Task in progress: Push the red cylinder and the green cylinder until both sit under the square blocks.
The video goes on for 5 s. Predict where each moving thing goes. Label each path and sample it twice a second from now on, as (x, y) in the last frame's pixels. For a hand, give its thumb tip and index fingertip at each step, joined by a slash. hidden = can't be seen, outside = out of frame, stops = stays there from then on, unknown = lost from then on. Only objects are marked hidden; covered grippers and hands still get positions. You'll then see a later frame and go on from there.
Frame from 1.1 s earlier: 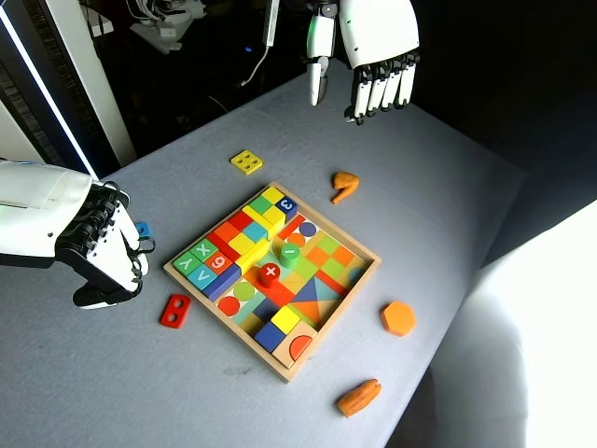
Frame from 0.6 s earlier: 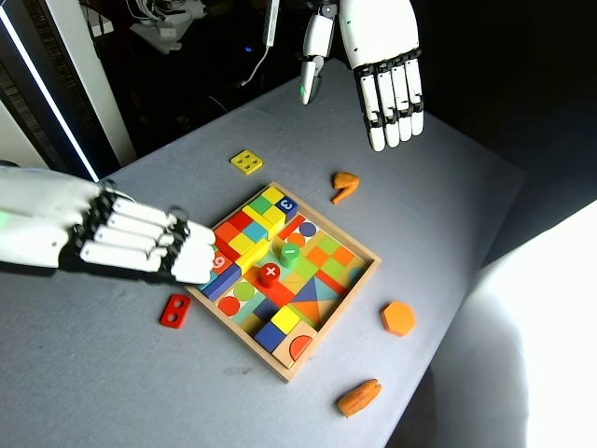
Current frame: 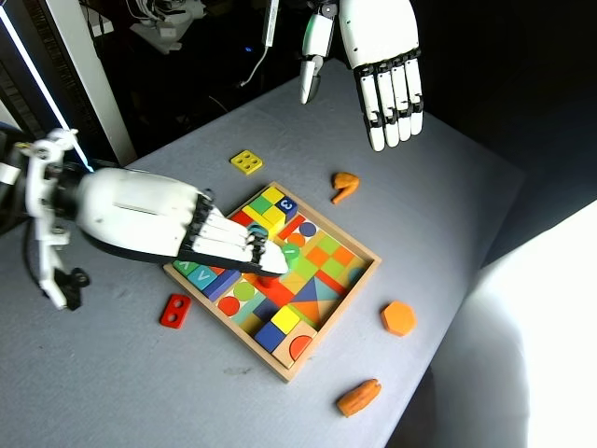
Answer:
red cylinder with plus sign: (269, 275) hidden hidden hidden hidden hidden hidden hidden hidden (227, 301) (227, 301)
left robot hand: (233, 233)/(282, 257) (243, 241)/(291, 264) (254, 249)/(300, 271) (264, 257)/(309, 278) (263, 261)/(304, 278) (256, 265)/(293, 281) (231, 277)/(267, 293) (215, 285)/(248, 303) (213, 286)/(248, 306) (248, 256)/(287, 279) (274, 233)/(315, 255)

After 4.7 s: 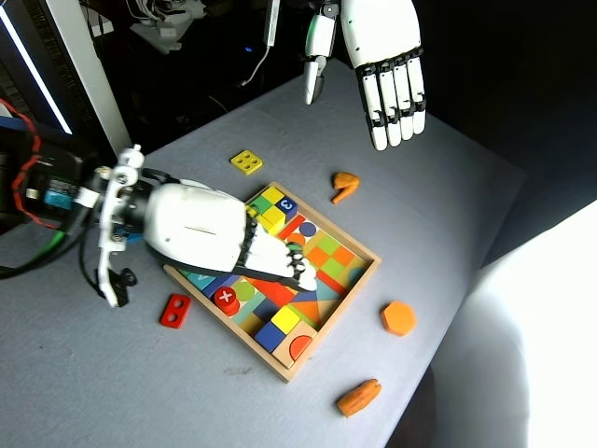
green cylinder with minus sign: (290, 256) (290, 256) (290, 256) (290, 256) hidden hidden hidden (244, 287) stops
left robot hand: (262, 244)/(303, 269) (281, 226)/(323, 247) (290, 225)/(330, 242) (284, 243)/(315, 257) (269, 252)/(299, 265) (247, 269)/(279, 282) (241, 269)/(272, 281) (234, 270)/(266, 281) (233, 270)/(263, 282) (233, 268)/(262, 281) (237, 256)/(274, 274)

